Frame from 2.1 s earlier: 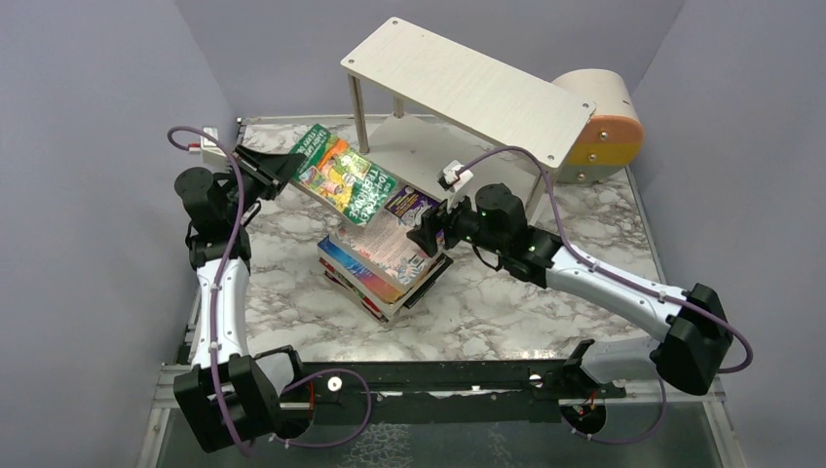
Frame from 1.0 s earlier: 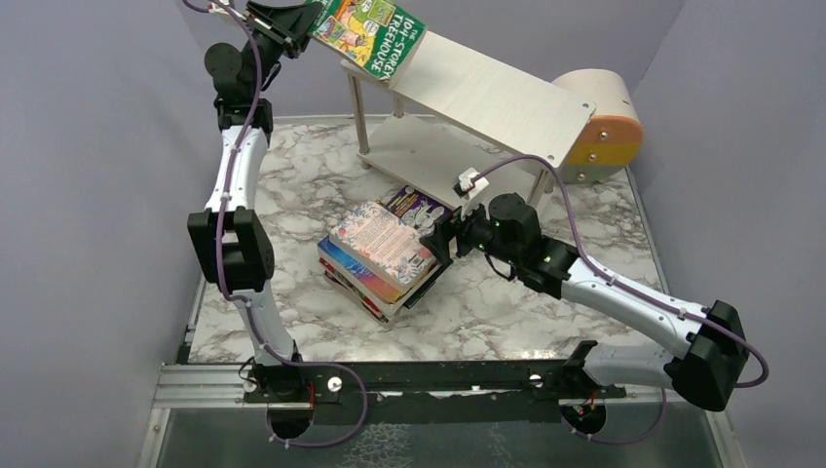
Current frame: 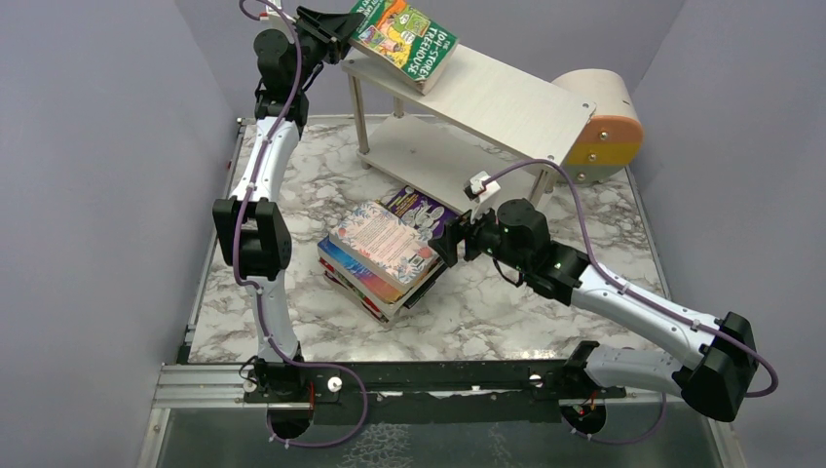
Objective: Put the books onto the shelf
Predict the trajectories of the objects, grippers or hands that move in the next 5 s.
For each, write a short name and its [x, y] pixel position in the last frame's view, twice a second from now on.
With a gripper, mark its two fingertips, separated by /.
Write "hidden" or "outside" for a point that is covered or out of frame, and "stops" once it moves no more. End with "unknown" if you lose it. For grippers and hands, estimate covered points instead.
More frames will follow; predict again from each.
green Treehouse book: [404, 40] [401, 48] [397, 56] stops
pink floral book: [383, 244] [383, 244] [383, 244] [383, 244] [383, 244] [382, 243] [381, 240] [377, 236] [373, 232] [370, 229] [369, 226]
robot's left gripper: [358, 19]/[358, 14] [356, 28]/[357, 14] [323, 24]/[325, 8] [303, 86]/[312, 67] [319, 156]/[339, 139] [332, 178]/[356, 165] [335, 191]/[359, 180] [338, 197]/[362, 187] [329, 213]/[352, 200] [328, 217]/[350, 204] [324, 223]/[343, 209]
robot's right gripper: [430, 241]/[454, 223] [430, 243]/[455, 226] [430, 244]/[455, 227] [435, 244]/[460, 227] [445, 264]/[470, 249] [438, 263]/[462, 248] [435, 249]/[462, 235] [432, 247]/[458, 232] [423, 241]/[448, 225] [415, 250]/[439, 232] [408, 255]/[431, 238]

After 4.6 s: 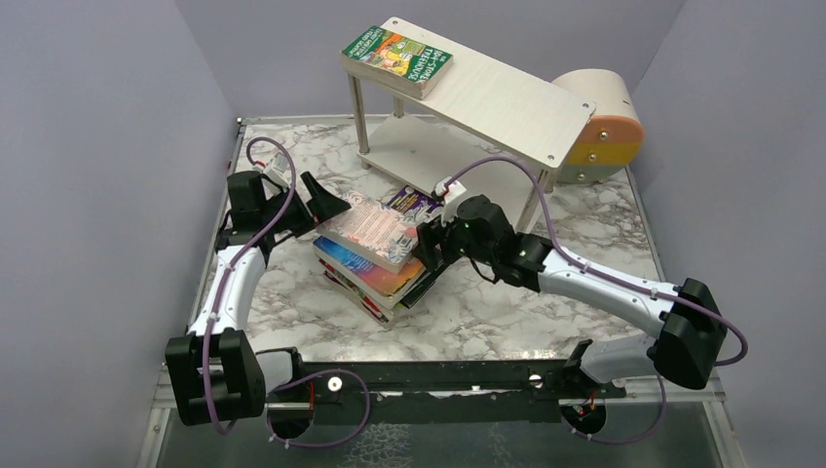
pink floral book: [369, 229] [368, 226] [368, 222] [369, 219] [369, 212] [364, 183] [350, 109] [360, 41] [383, 20] [393, 28] [395, 37]
robot's left gripper: [328, 217]/[349, 204] [325, 223]/[343, 209] [326, 211]/[339, 199] [331, 211]/[340, 201] [334, 198]/[336, 196] [326, 160]/[327, 157] [309, 92]/[309, 90] [291, 3]/[289, 1] outside [346, 8]/[346, 3] [354, 31]/[354, 25]
robot's right gripper: [413, 252]/[437, 234] [406, 255]/[430, 237] [401, 254]/[425, 236] [396, 253]/[420, 234] [395, 253]/[418, 234] [410, 256]/[434, 238] [419, 260]/[444, 243] [420, 260]/[444, 243] [420, 258]/[445, 241] [425, 262]/[450, 246] [425, 264]/[451, 248]

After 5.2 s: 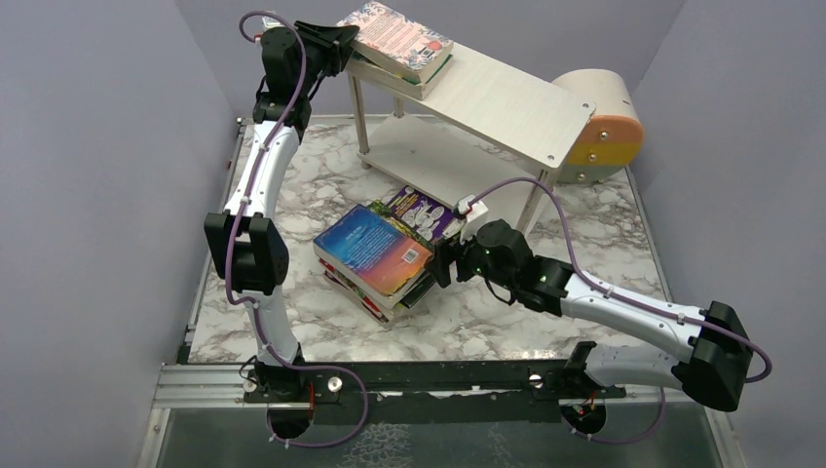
robot's left gripper: [355, 34]/[355, 29] [354, 36]/[355, 29] [354, 48]/[356, 33] [339, 46]/[340, 29] [314, 57]/[313, 37] [327, 50]/[326, 29] [350, 54]/[350, 35] [352, 53]/[353, 34] [354, 53]/[355, 33] [329, 83]/[334, 64] [335, 155]/[348, 138]

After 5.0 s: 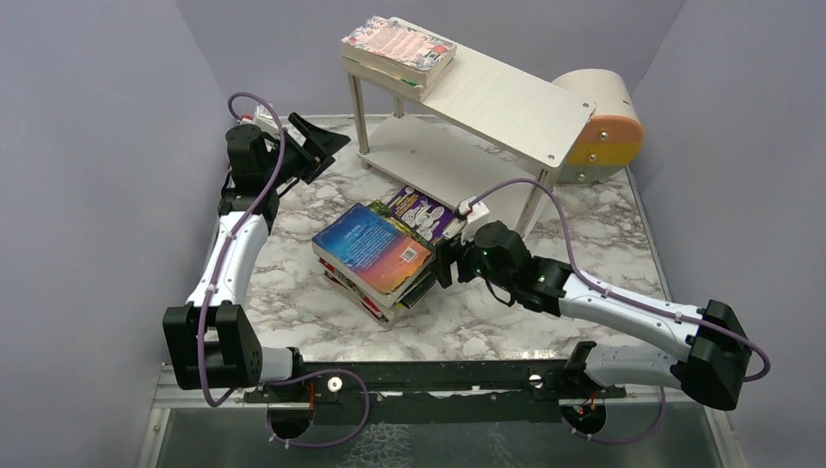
blue and orange book: [372, 252] [370, 251] [369, 249] [367, 248] [365, 245] [363, 242] [358, 228] [345, 198] [332, 168] [335, 123] [386, 87]
robot's left gripper: [335, 156]/[348, 138] [326, 193]/[342, 177] [318, 224]/[335, 204] [315, 246]/[331, 222] [320, 244]/[333, 221] [326, 241]/[334, 221] [328, 232]/[330, 224] [324, 221]/[325, 214] [300, 164]/[301, 159] [273, 73]/[272, 68] [360, 23]/[360, 18]
robot's right gripper: [429, 265]/[455, 250] [423, 268]/[448, 252] [420, 268]/[445, 252] [417, 267]/[441, 251] [413, 267]/[438, 250] [410, 265]/[434, 248] [406, 263]/[430, 245] [405, 257]/[429, 239] [425, 255]/[451, 237] [431, 259]/[456, 242] [437, 261]/[462, 245]

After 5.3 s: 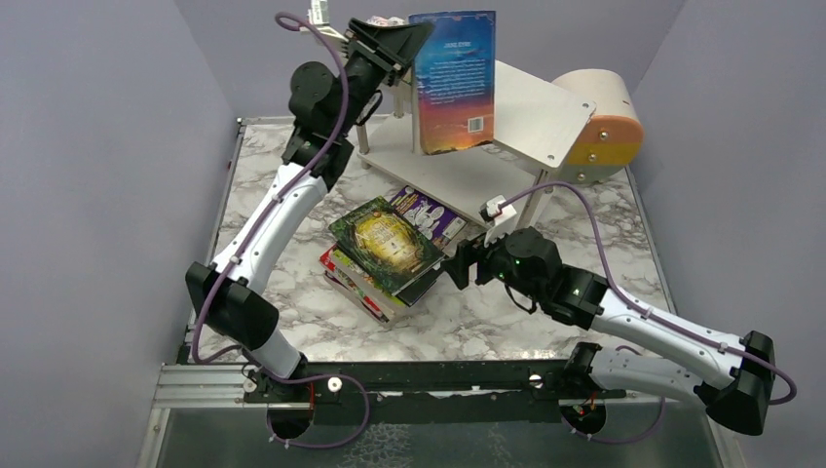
blue and orange book: [453, 81] [508, 87] [515, 84] [510, 85] [500, 96] [497, 102] [494, 106] [491, 109] stops
robot's left gripper: [425, 26]/[427, 21] [489, 34]/[494, 29] [490, 34]/[495, 29] [473, 50]/[477, 44] [454, 67]/[459, 62] [448, 80]/[452, 75] [439, 103]/[449, 91] [431, 112]/[441, 96] [423, 110]/[432, 94] [405, 113]/[413, 96] [367, 126]/[373, 109]
robot's right gripper: [443, 261]/[469, 246] [446, 245]/[474, 229] [447, 216]/[478, 200] [447, 192]/[481, 175] [466, 210]/[499, 196] [467, 220]/[500, 206] [462, 221]/[495, 207] [456, 217]/[488, 203] [444, 192]/[478, 178] [453, 174]/[487, 162] [439, 169]/[471, 155]

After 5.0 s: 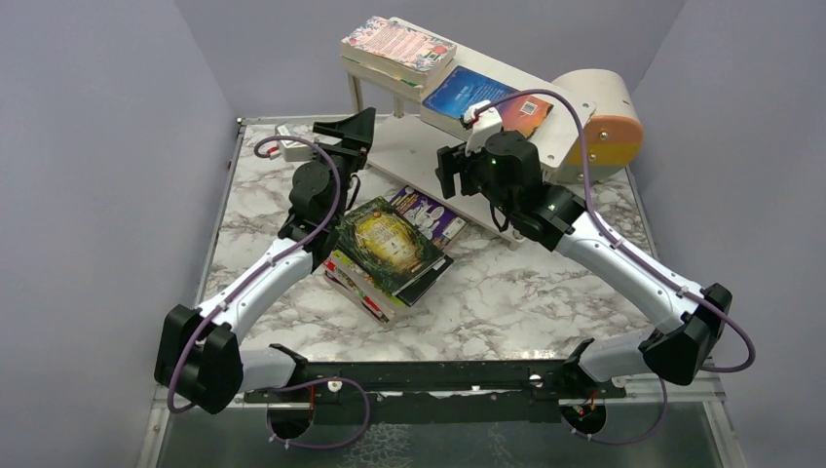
robot's left gripper: [367, 126]/[373, 110] [341, 132]/[347, 114] [334, 135]/[340, 117] [332, 135]/[338, 117] [332, 138]/[338, 120] [332, 138]/[337, 119] [332, 139]/[338, 120] [331, 138]/[337, 120] [331, 138]/[337, 120] [321, 124]/[340, 104] [317, 116]/[353, 108]
robot's right gripper: [439, 169]/[471, 155] [430, 159]/[461, 145] [428, 150]/[459, 136] [429, 146]/[460, 132] [431, 153]/[462, 139] [446, 152]/[478, 138] [450, 157]/[482, 143] [456, 155]/[489, 142] [459, 158]/[492, 145] [448, 199]/[474, 184] [436, 227]/[460, 211]

